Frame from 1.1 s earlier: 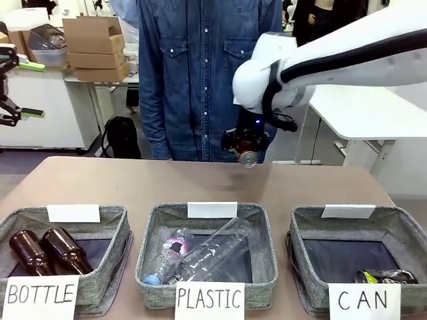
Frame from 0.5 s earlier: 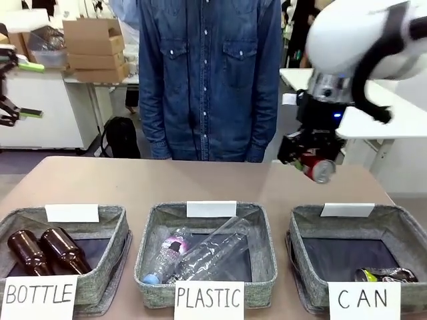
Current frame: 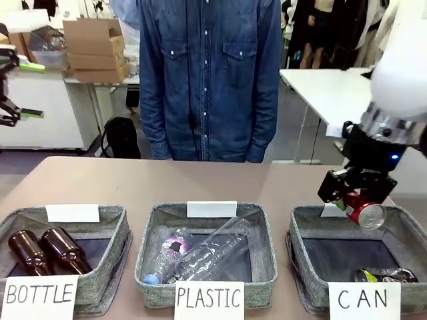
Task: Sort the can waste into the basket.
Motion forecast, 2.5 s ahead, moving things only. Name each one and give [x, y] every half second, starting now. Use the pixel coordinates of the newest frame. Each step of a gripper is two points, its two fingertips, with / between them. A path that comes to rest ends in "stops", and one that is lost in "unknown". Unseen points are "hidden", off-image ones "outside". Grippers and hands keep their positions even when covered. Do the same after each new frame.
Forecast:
red soda can: [364, 211] [366, 218] [350, 260] [358, 263] stops
robot's right gripper: [345, 217]/[334, 216] [367, 220]/[332, 215] [363, 221]/[332, 216] [357, 217]/[322, 208] [322, 156]/[311, 120] [319, 127]/[324, 83]

